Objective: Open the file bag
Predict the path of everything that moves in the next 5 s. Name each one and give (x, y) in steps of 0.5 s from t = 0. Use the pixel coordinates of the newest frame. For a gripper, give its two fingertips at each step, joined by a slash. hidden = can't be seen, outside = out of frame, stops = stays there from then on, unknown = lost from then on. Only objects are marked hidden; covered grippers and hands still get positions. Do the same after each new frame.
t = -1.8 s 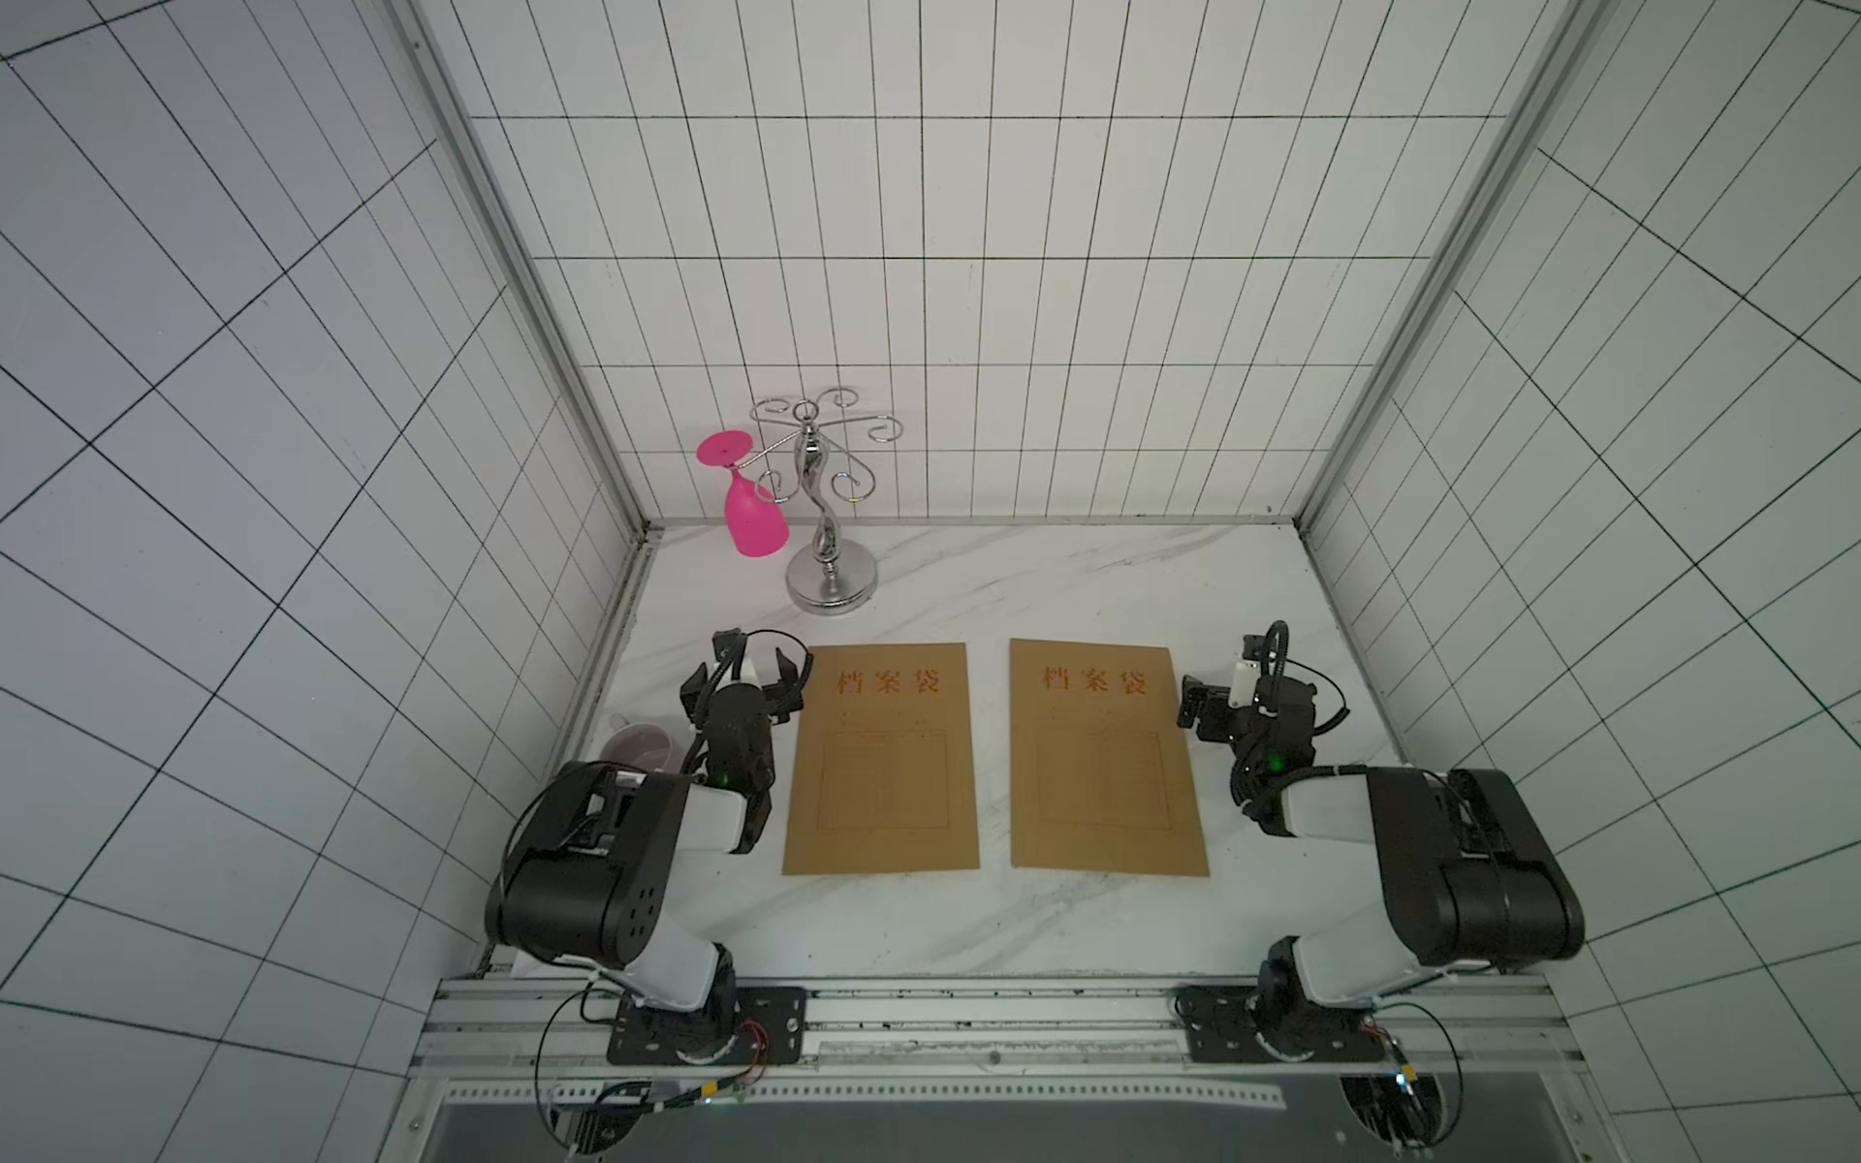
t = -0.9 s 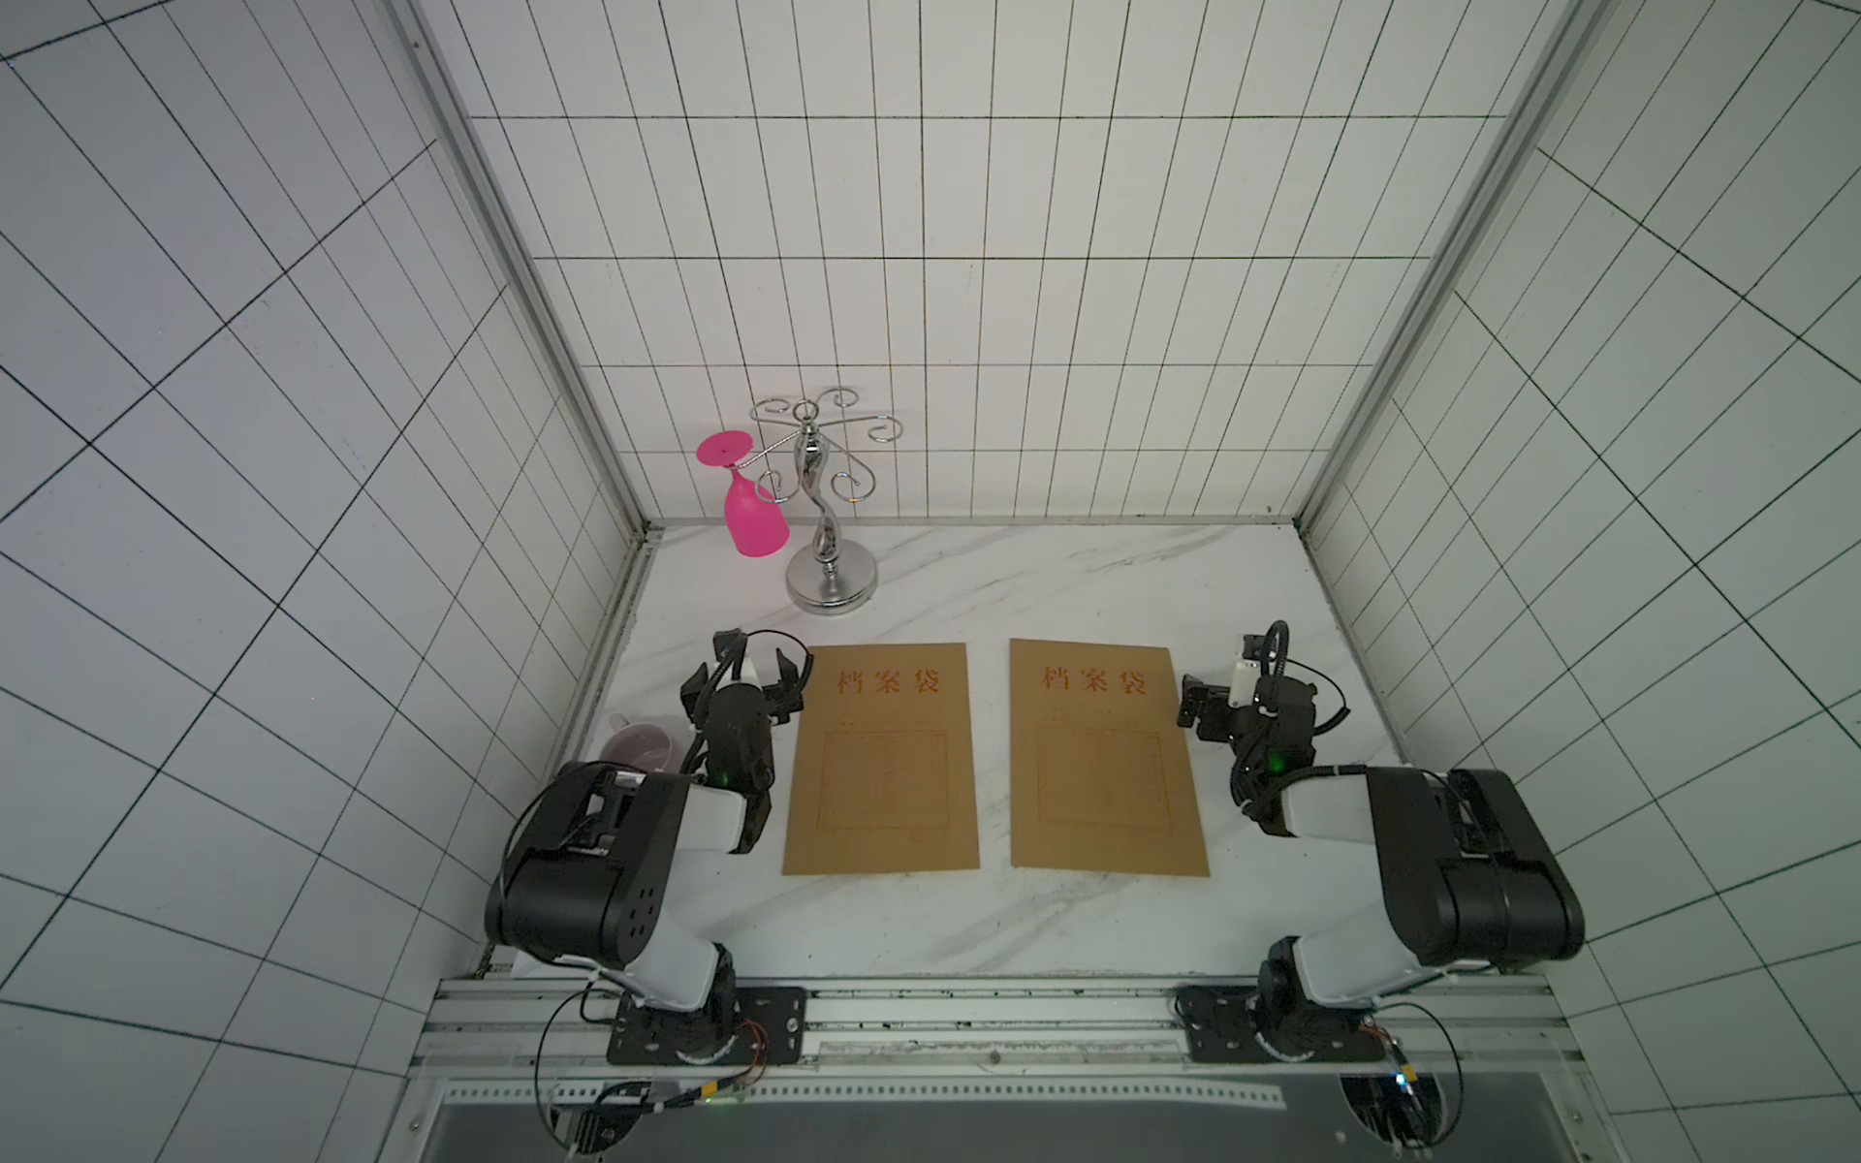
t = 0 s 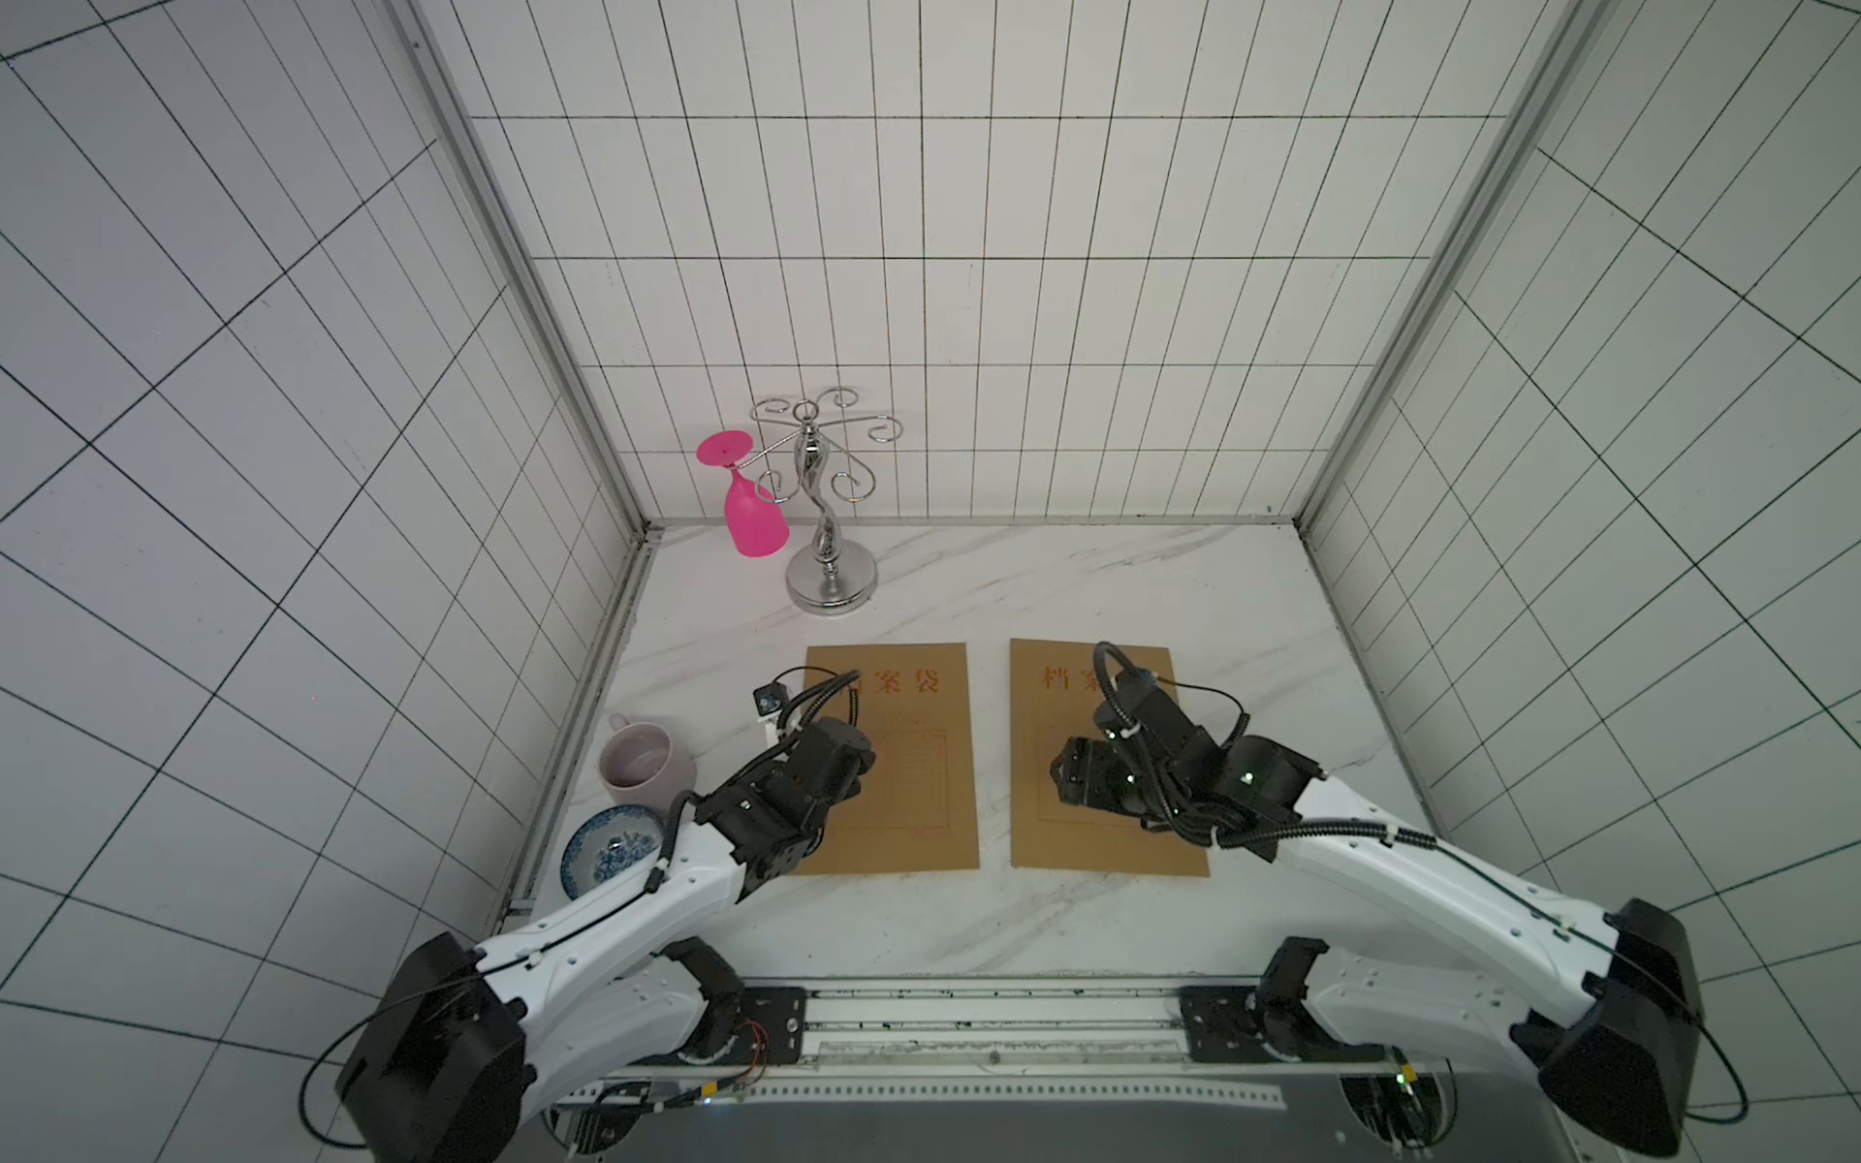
brown paper file bag: (884, 756) (884, 756) (873, 747) (868, 741) (881, 715) (960, 707) (957, 683) (936, 686) (939, 681) (953, 699) (970, 682)
robot's left gripper: (812, 755)/(820, 752) (807, 789)/(808, 789) (807, 789)/(809, 788) (810, 790)/(811, 790) (836, 709)/(893, 694) (913, 641)/(985, 635) (933, 639)/(983, 635) (902, 626)/(933, 620) (920, 626)/(922, 626) (927, 646)/(929, 647) (889, 625)/(890, 626)
robot's right gripper: (1050, 774)/(1105, 785) (962, 856)/(1007, 867) (936, 830)/(962, 843) (944, 804)/(948, 807) (971, 765)/(973, 765) (1041, 775)/(1043, 774) (1034, 777)/(1036, 776) (1031, 776)/(1033, 776) (1007, 807)/(1064, 772) (1108, 743)/(1183, 727) (1081, 646)/(1102, 647)

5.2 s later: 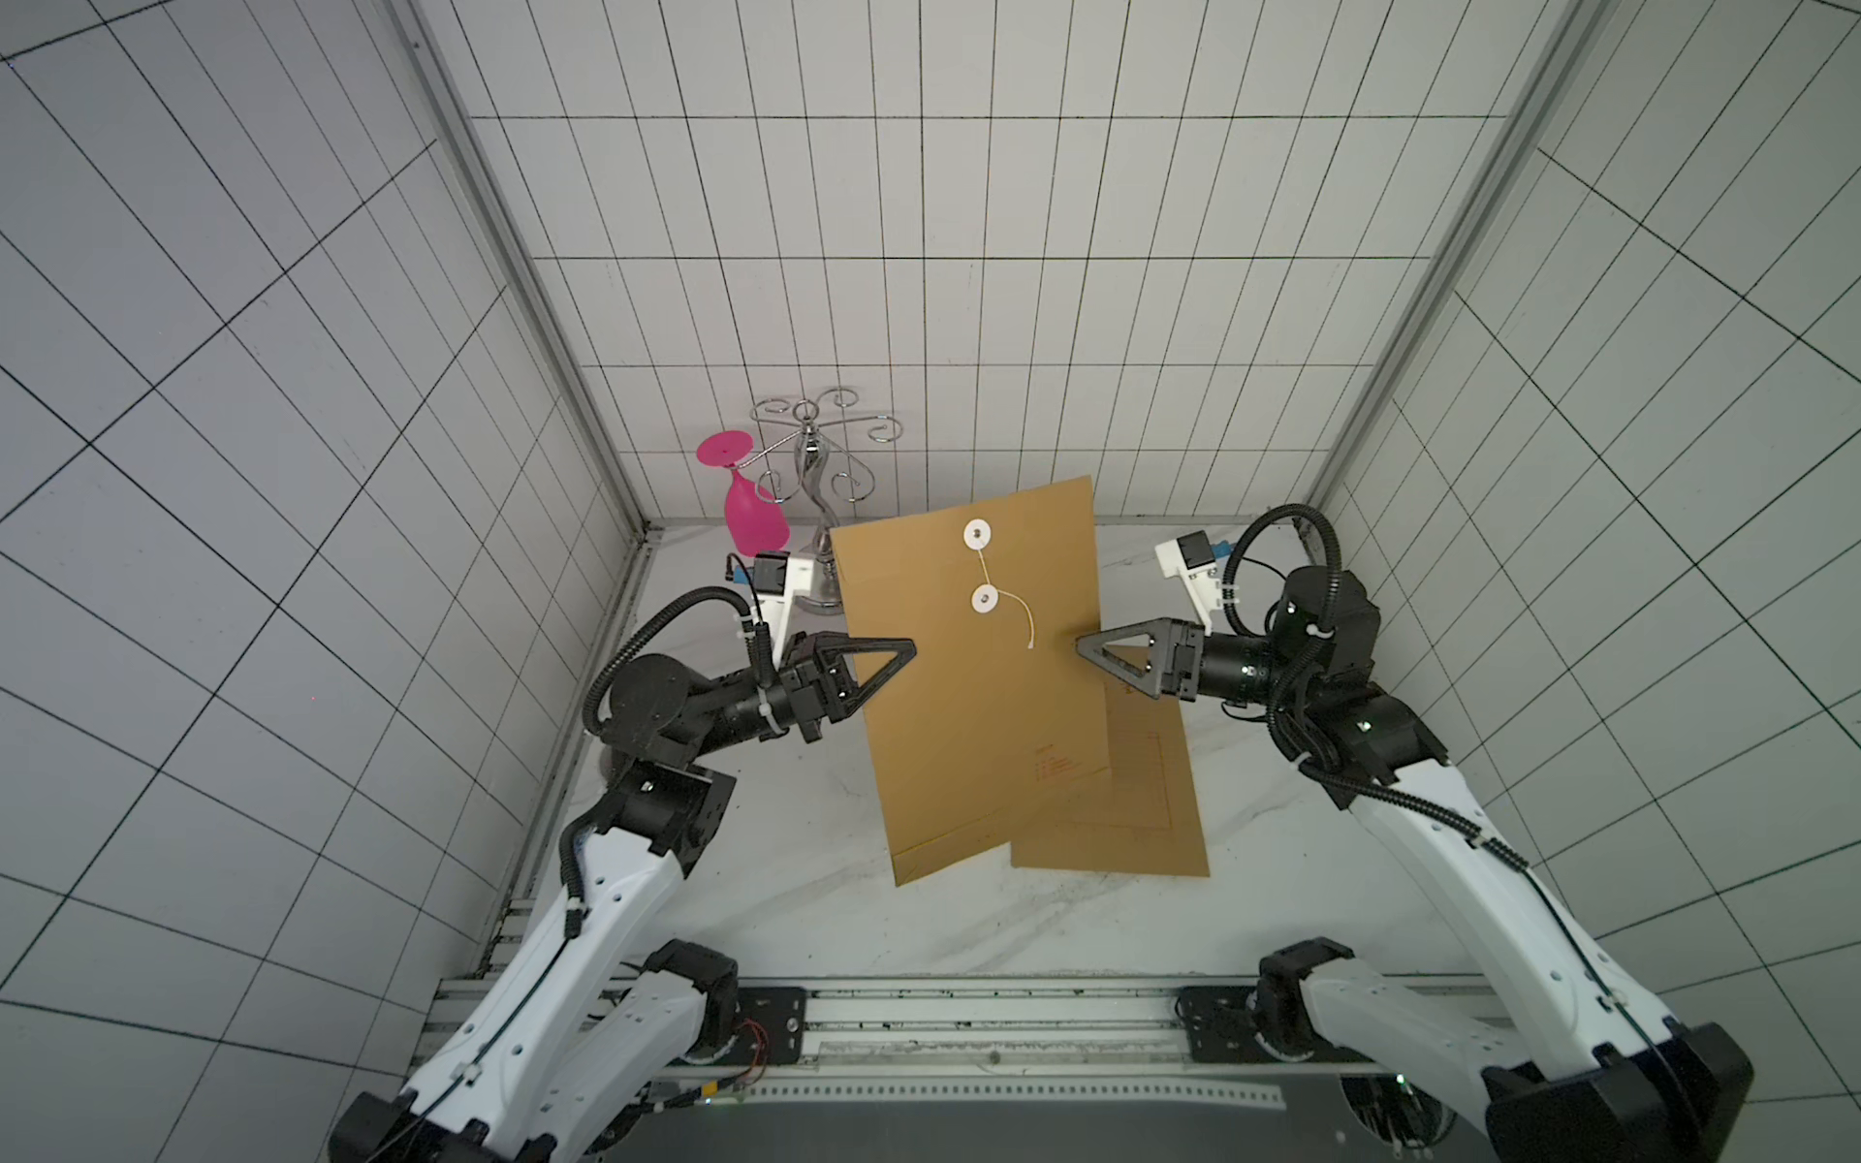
brown paper file bag: (977, 675) (992, 695) (1003, 707) (1013, 731) (1017, 732) (1015, 727) (1031, 747) (1014, 732) stops
robot's left gripper: (911, 644)/(911, 645) (919, 656)/(918, 657) (922, 653)/(922, 654) (921, 633)/(925, 646) (929, 655)/(937, 675) (931, 667)/(932, 669) (951, 683)/(953, 684) (983, 708)/(985, 710) stops
robot's right gripper: (1080, 642)/(1088, 641) (1100, 634)/(1096, 632) (1096, 644)/(1096, 643) (1098, 678)/(1098, 677) (1098, 678)/(1098, 677) (1098, 670)/(1098, 670) (1147, 677)/(1176, 671) (1085, 706)/(1102, 692) (1047, 705)/(1059, 693) (1045, 702)/(1046, 701) (1079, 685)/(1080, 685)

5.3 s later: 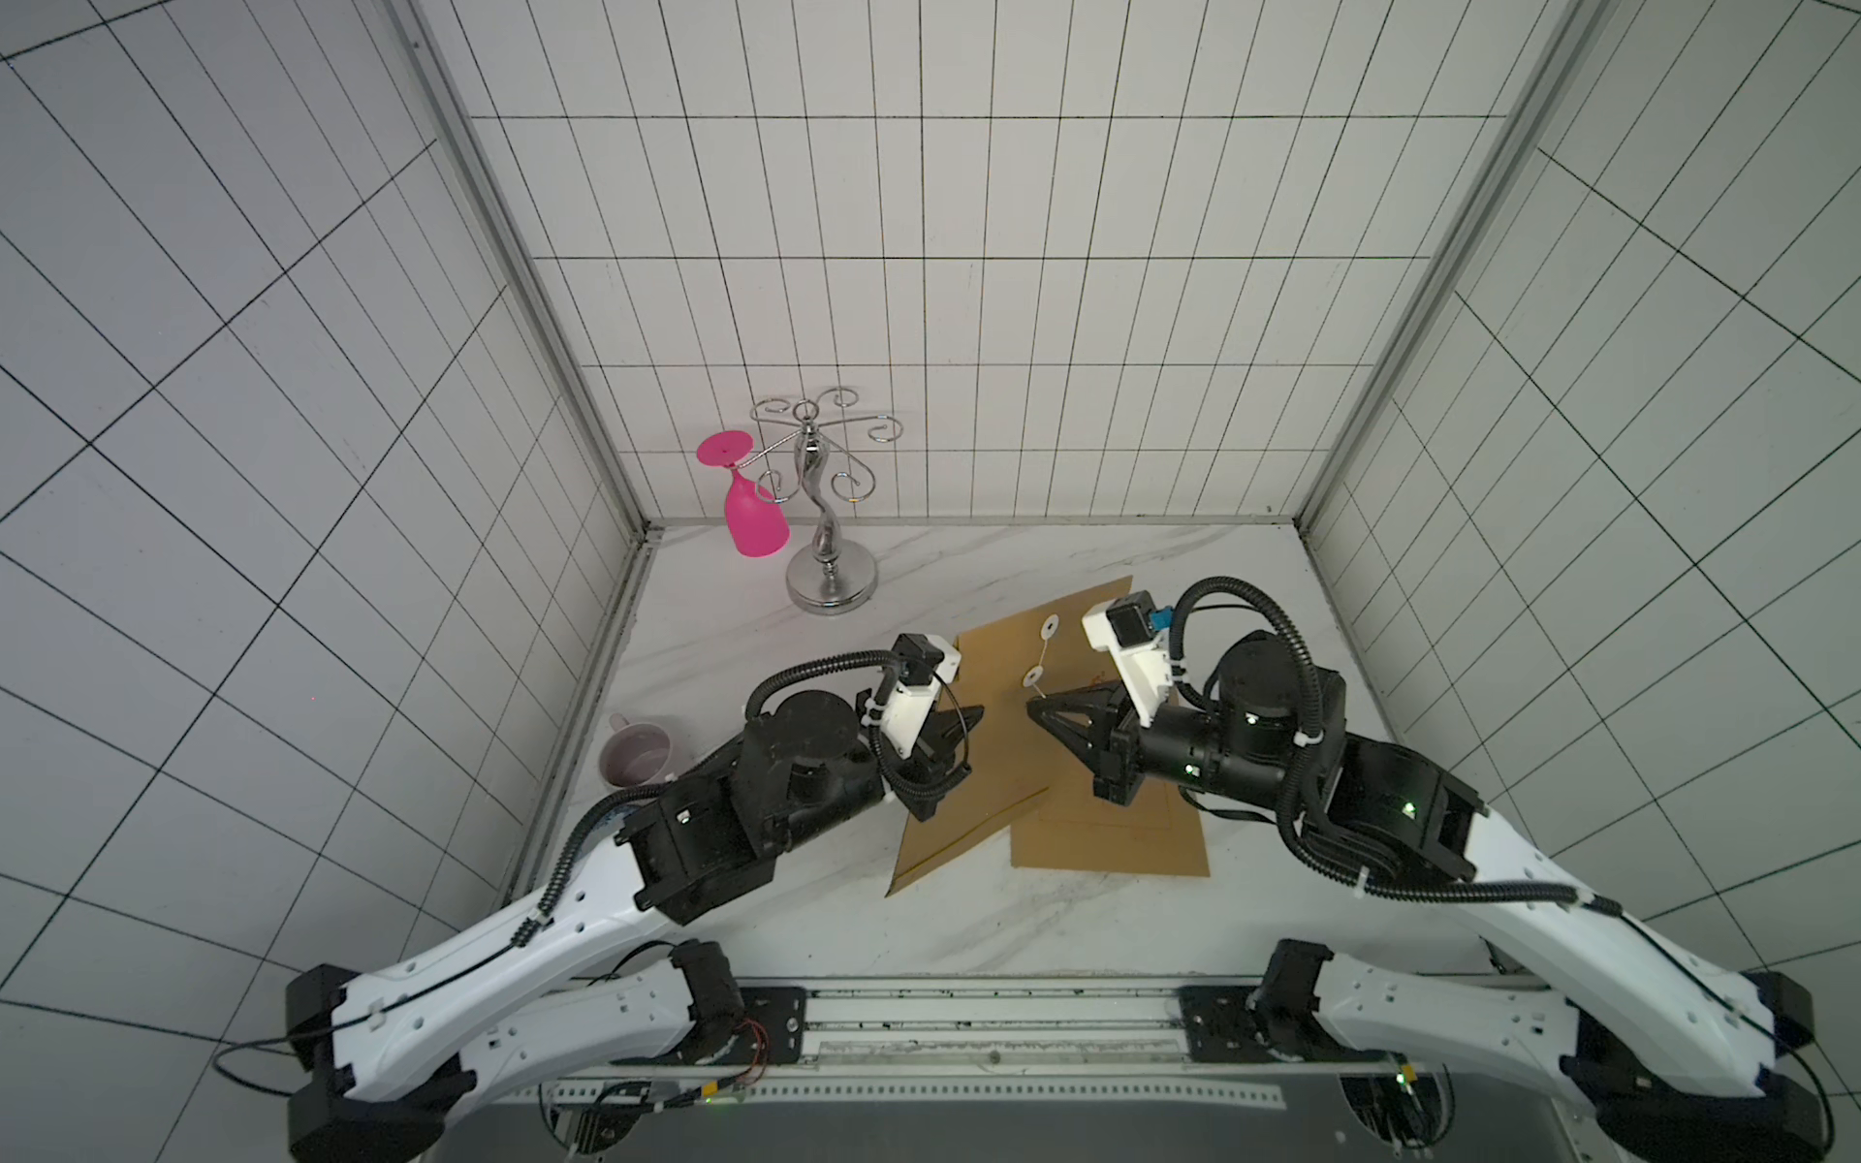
robot's right gripper: (1028, 710)/(1029, 710) (1029, 758)/(1030, 757) (1110, 694)/(1111, 693) (1102, 636)/(1103, 636) (995, 646)/(996, 645) (953, 679)/(954, 678) (1005, 769)/(1006, 768) (1095, 723)/(1096, 723) (1135, 656)/(1137, 656) (1048, 587)/(1049, 587) (980, 713)/(981, 712)

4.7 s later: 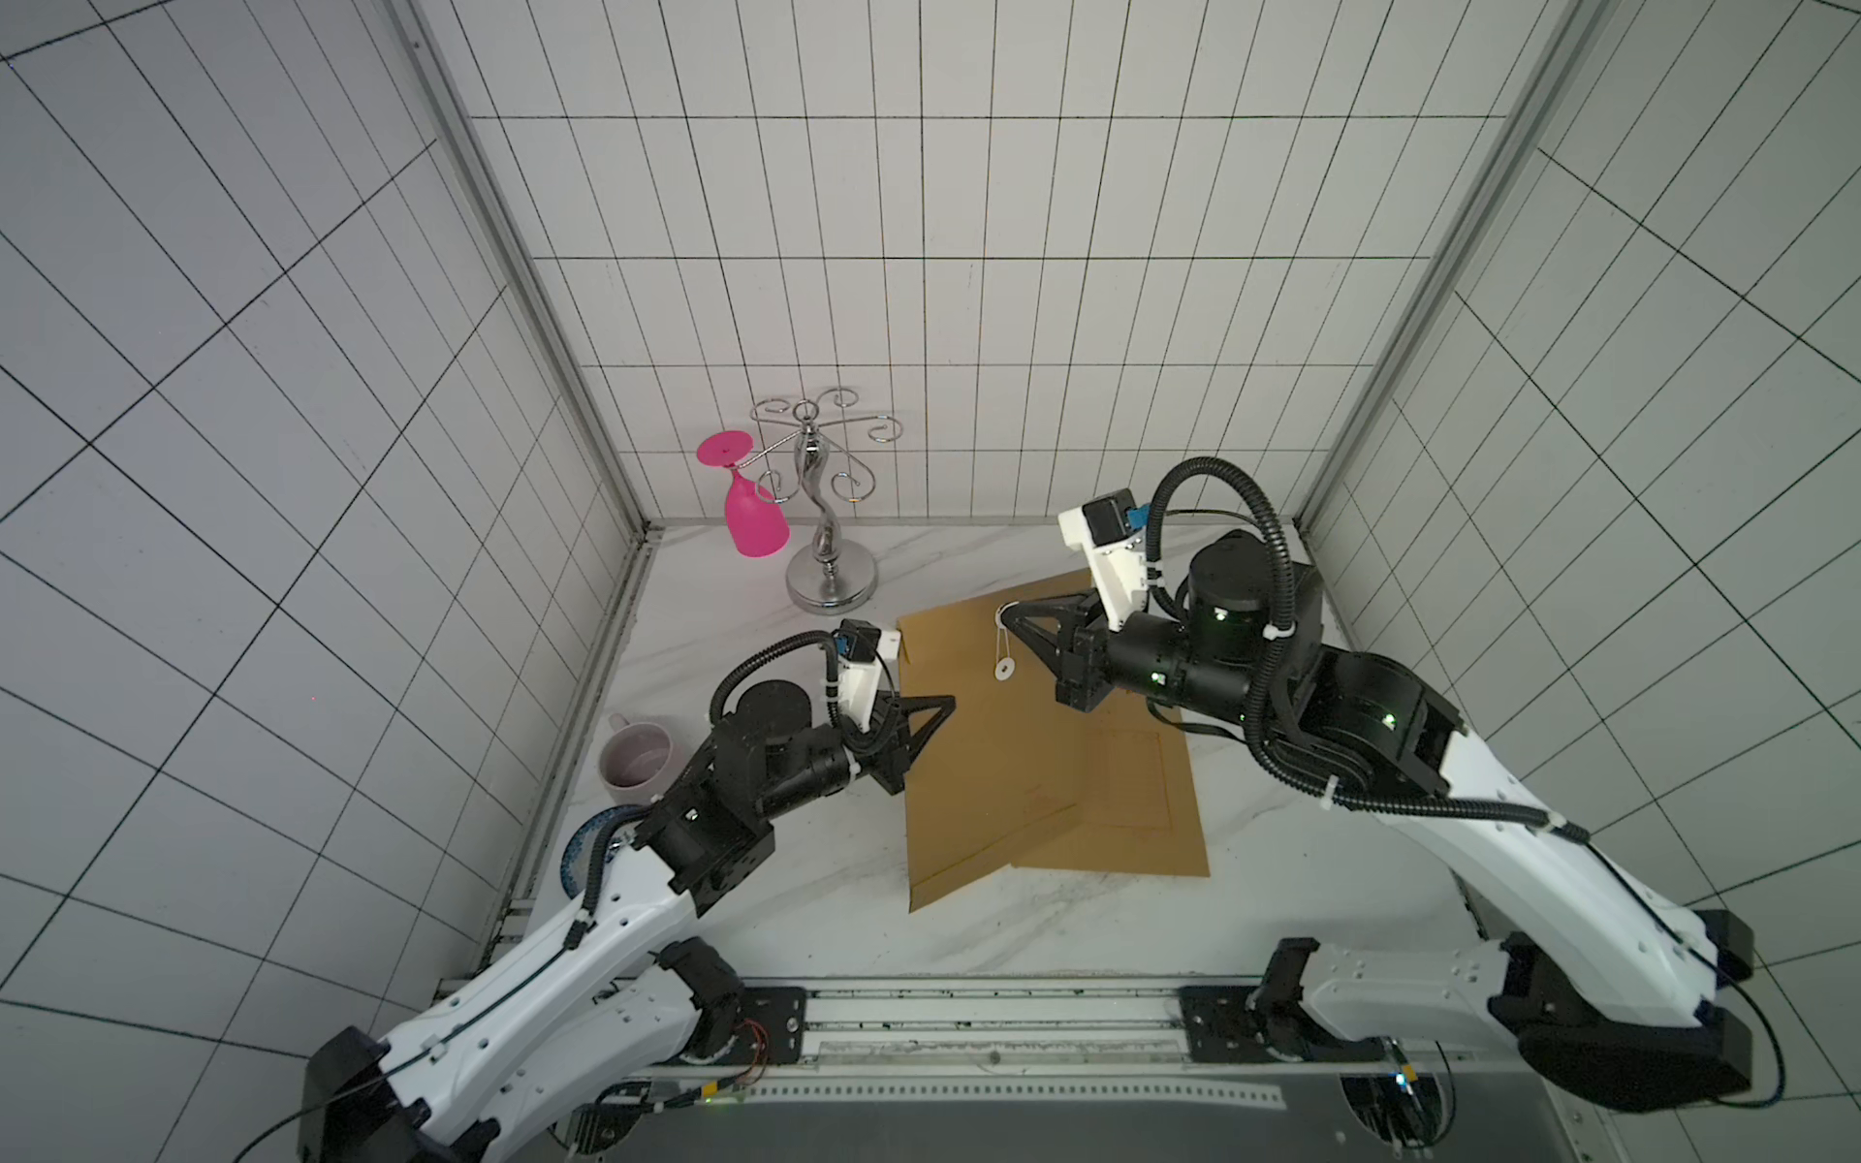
brown paper file bag: (997, 736) (983, 724) (977, 715) (989, 730) (977, 733) (977, 730) (966, 720) (962, 719) (961, 728) (968, 750) (966, 769)
robot's right gripper: (1002, 616)/(1003, 615) (1000, 777)/(1001, 776) (1100, 749)/(1101, 749) (1173, 633)/(1175, 633) (1039, 536)/(1039, 536) (932, 614)/(933, 613) (1039, 800)/(1040, 800) (1071, 831)/(1072, 831) (1184, 721)/(1186, 721) (1160, 430)/(1161, 430) (1061, 467)/(1075, 472)

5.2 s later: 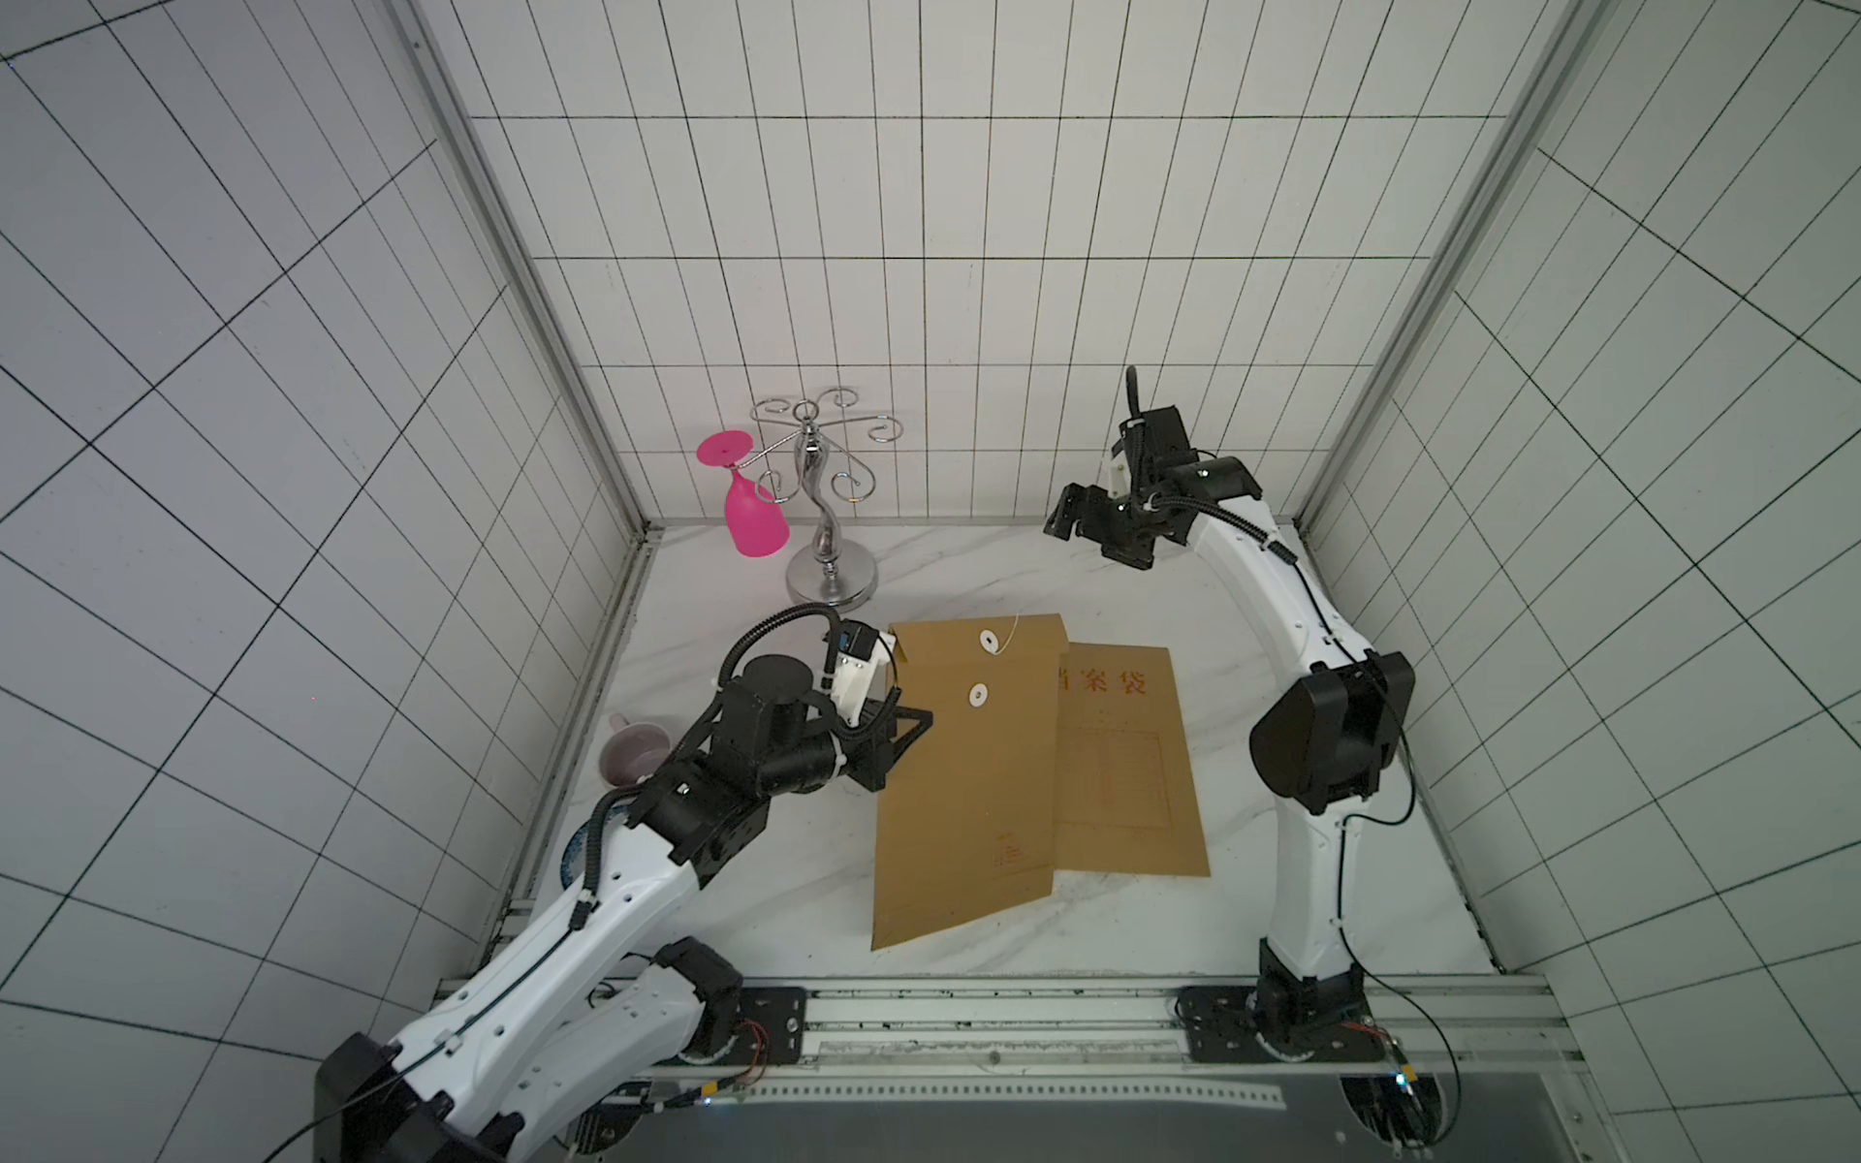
brown paper file bag: (965, 776) (945, 788) (939, 801) (939, 809) (942, 809) (946, 800) (942, 789) (932, 786) (924, 784) stops
robot's left gripper: (927, 718)/(929, 718) (896, 716)/(898, 716) (879, 732)/(888, 732) (816, 730)/(860, 725) (884, 804)/(885, 804) (891, 806)/(892, 806) (889, 801)/(890, 801) (897, 672)/(899, 672) (879, 665)/(880, 665) stops
robot's right gripper: (1051, 527)/(1105, 548) (1128, 568)/(1196, 586) (1013, 734)/(1063, 732) (967, 757)/(996, 755) (947, 733)/(971, 731) (947, 692)/(968, 691) (950, 656)/(969, 656) (947, 659)/(964, 659) (948, 657)/(965, 658) (940, 650)/(959, 653) (968, 637)/(988, 643)

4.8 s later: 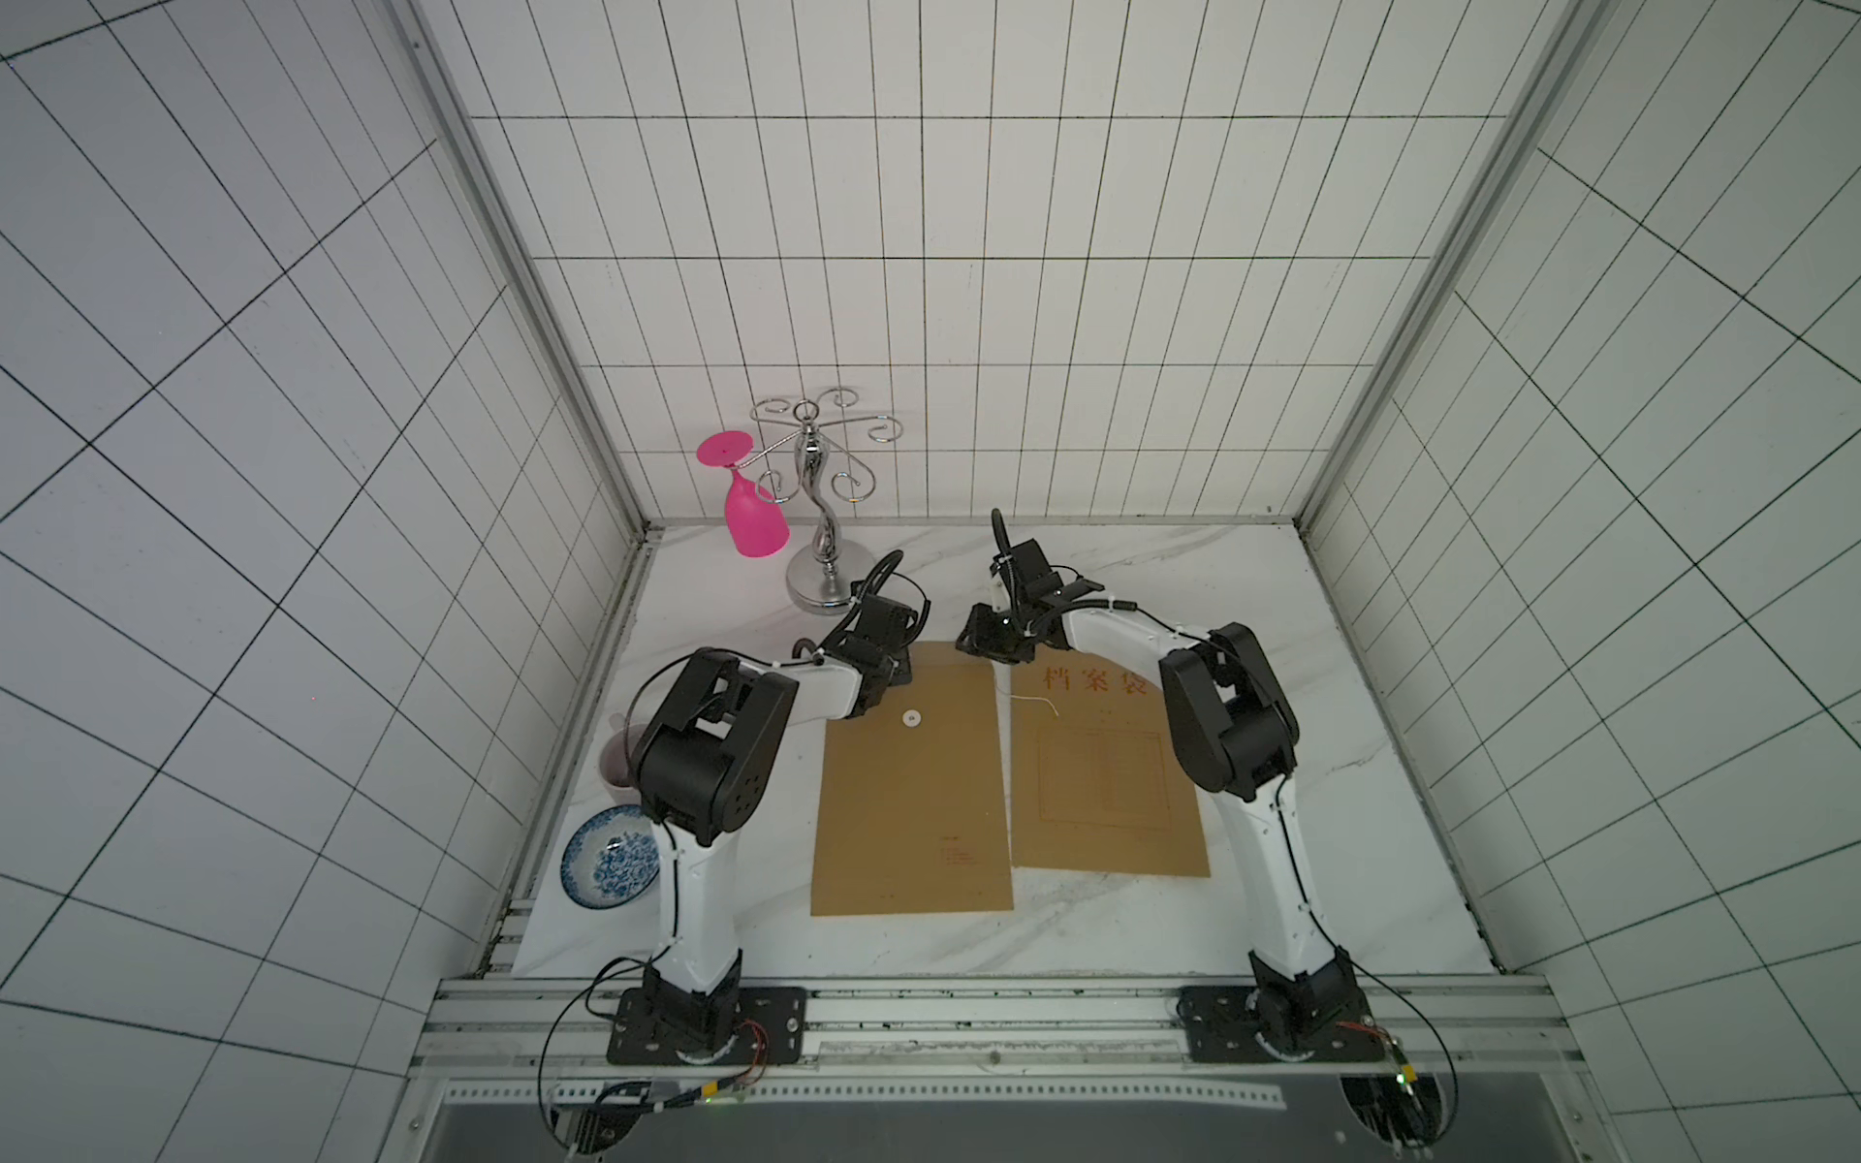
robot's left gripper: (877, 657)/(878, 657) (870, 659)/(884, 658) (868, 657)/(897, 654) (856, 763)/(873, 760) (844, 769)/(858, 766) (838, 766)/(856, 763) (943, 713)/(976, 718) (1025, 750)/(1045, 755) stops
robot's right gripper: (961, 642)/(979, 647) (968, 626)/(1006, 635) (1019, 698)/(1057, 703) (992, 780)/(1020, 782) (967, 767)/(990, 769) (973, 744)/(1014, 748) (1139, 787)/(1199, 814) (1181, 870)/(1230, 909) (1166, 852)/(1192, 887) (1168, 812)/(1179, 835) (1177, 781)/(1185, 803)

